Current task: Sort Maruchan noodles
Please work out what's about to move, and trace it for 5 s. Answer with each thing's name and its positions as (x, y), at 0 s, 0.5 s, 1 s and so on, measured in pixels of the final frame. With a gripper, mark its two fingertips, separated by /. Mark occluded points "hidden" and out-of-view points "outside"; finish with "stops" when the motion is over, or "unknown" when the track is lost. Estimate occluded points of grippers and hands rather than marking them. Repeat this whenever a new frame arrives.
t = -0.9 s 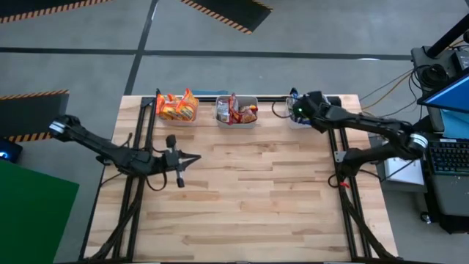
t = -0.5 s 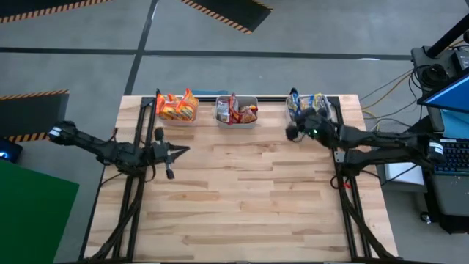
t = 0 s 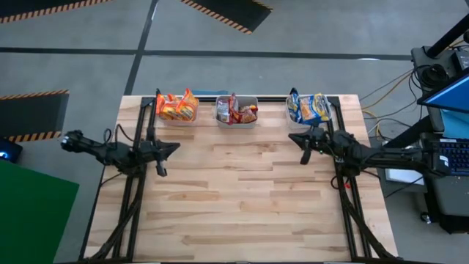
robot's right gripper: (288, 135)/(288, 135) (295, 137)/(295, 137) (298, 135)/(298, 135) (300, 129)/(300, 129) stops

